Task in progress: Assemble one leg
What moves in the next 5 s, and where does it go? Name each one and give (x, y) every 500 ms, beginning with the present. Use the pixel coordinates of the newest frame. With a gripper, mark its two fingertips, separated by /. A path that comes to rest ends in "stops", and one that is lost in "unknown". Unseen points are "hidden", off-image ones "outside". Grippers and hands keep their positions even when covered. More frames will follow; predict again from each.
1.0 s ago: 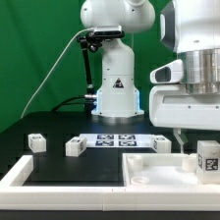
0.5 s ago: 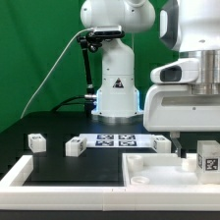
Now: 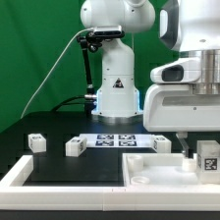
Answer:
gripper: (193, 157)/outside (198, 156)/(217, 158) (198, 155)/(209, 160) (201, 154)/(202, 159) (201, 151)/(206, 162) (202, 149)/outside (195, 151)/outside (190, 153)/outside (196, 154)/outside (199, 154)/(218, 155) (201, 153)/(215, 157)

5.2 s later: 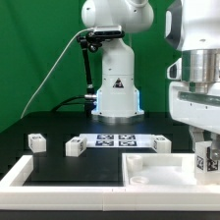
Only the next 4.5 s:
white table leg with markers: (207, 163) (209, 163) (206, 162) (205, 163) (205, 163) (205, 163) (205, 163) (203, 162) (198, 162) (195, 162)
white square tabletop: (174, 173) (174, 173) (173, 171) (172, 172) (172, 172) (172, 172) (172, 172) (171, 171) (168, 169) (166, 168)
gripper: (203, 153)/(213, 157) (209, 152)/(210, 157) (206, 152)/(205, 156) (207, 149)/(207, 160) (207, 148)/(209, 159) (200, 148)/outside (188, 150)/outside (187, 150)/outside (192, 152)/(211, 155) (186, 151)/(204, 155)

